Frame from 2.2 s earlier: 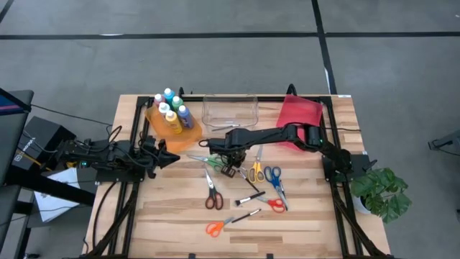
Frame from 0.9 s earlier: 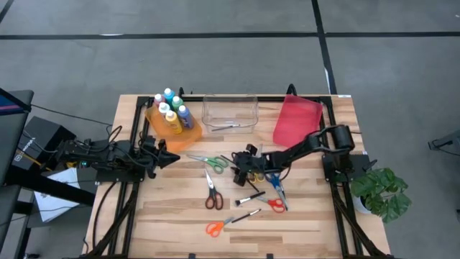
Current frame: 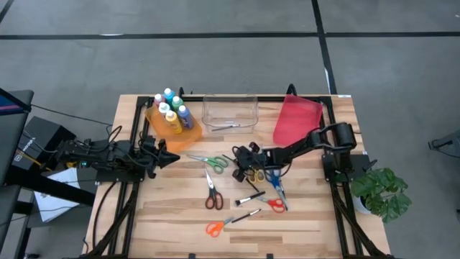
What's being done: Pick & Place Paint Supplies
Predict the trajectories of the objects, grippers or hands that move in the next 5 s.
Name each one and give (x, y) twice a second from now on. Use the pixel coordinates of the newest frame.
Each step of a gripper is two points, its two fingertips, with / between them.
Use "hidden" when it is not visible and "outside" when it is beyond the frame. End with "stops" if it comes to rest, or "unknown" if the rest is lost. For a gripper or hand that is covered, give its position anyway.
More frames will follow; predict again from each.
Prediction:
thin black paintbrush: (235, 162) (235, 162) (235, 162) (235, 162) (235, 161) (235, 161) (235, 160) (235, 155) (236, 150) stops
robot's right gripper: (233, 160)/(233, 160) (232, 162)/(233, 160) (240, 168)/(242, 161) (244, 162)/(246, 155) (237, 170)/(239, 162) (241, 169)/(243, 162) (245, 168)/(245, 165) (245, 163)/(245, 163) (241, 155)/(241, 155) (245, 154)/(245, 152) (248, 155)/(249, 150)

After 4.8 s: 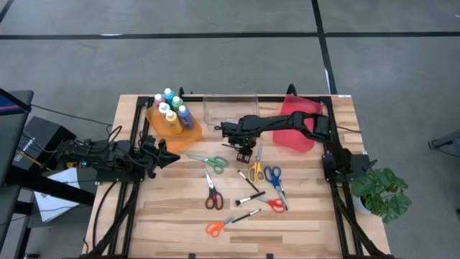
thin black paintbrush: (236, 148) (236, 148) hidden hidden hidden (236, 150) (236, 150) (236, 149) (235, 146) (229, 139) (226, 127)
robot's right gripper: (246, 153)/(248, 147) (248, 157)/(248, 156) (244, 157)/(244, 157) (243, 164)/(243, 164) (246, 164)/(246, 162) (245, 156)/(247, 150) (251, 155)/(253, 149) (250, 155)/(250, 152) (248, 154)/(248, 154) (243, 148)/(243, 148) (237, 132)/(237, 132)

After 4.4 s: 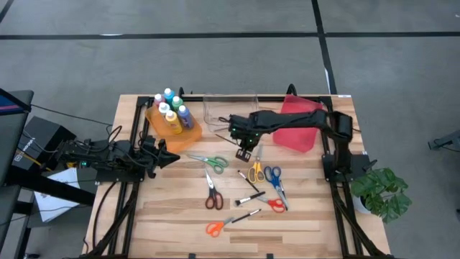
thin black paintbrush: (230, 141) (227, 130) (223, 118) (226, 112) (228, 116) (229, 120) stops
robot's right gripper: (243, 149)/(243, 149) (238, 135)/(238, 135) (231, 123)/(231, 123) (238, 119)/(238, 119) (242, 117)/(242, 117) (242, 120)/(244, 113) (245, 136)/(250, 128) (236, 171)/(242, 161) (237, 179)/(242, 169) (241, 174)/(241, 174) (237, 171)/(237, 171)

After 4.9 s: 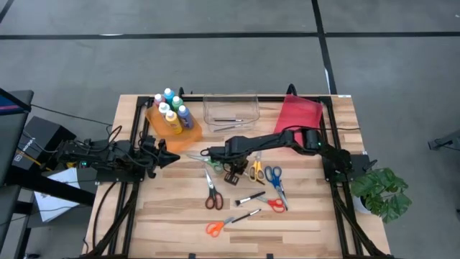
small flat black paintbrush: (252, 177) (248, 159) (244, 140) (239, 122) (233, 107) (233, 110) (231, 118) (230, 124) stops
robot's right gripper: (239, 172)/(239, 172) (231, 158)/(231, 158) (232, 136)/(232, 136) (233, 113)/(233, 113) (224, 93)/(224, 93) (225, 104)/(225, 104) (227, 108)/(229, 105) (242, 131)/(243, 119) (253, 181)/(251, 170) (250, 206)/(246, 195) (251, 201)/(250, 195)

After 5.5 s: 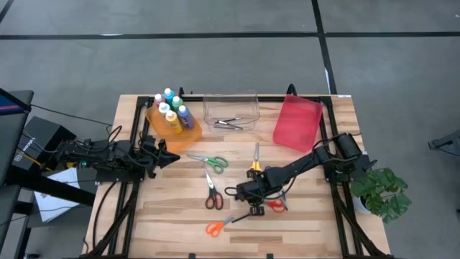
wide black paintbrush: (250, 197) (252, 191) (244, 172) (236, 153) (233, 137) (232, 104) (232, 105) (239, 114) (238, 119) stops
robot's right gripper: (251, 198)/(251, 197) (252, 192)/(252, 190) (242, 174)/(242, 173) (235, 155)/(235, 153) (232, 145)/(231, 143) (229, 105)/(229, 104) (230, 107)/(230, 106) (237, 115)/(237, 113) (234, 117)/(236, 110) (246, 162)/(244, 152) (249, 205)/(247, 194)

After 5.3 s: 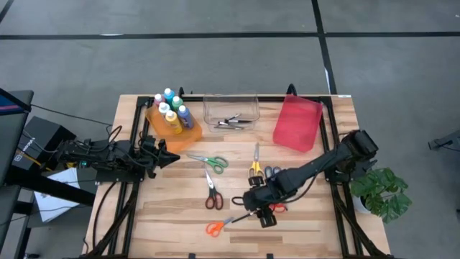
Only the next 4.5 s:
pointed black paintbrush: (247, 216) (247, 216) (246, 214) (243, 211) (238, 205) (239, 202) (239, 202) hidden hidden hidden
robot's right gripper: (254, 213)/(251, 203) (254, 217)/(251, 207) (255, 218)/(254, 212) (253, 215)/(253, 215) (239, 191)/(239, 191) (248, 166)/(248, 166) (243, 201)/(244, 198) (241, 219)/(248, 208) (248, 218)/(249, 215) (248, 215)/(248, 215)

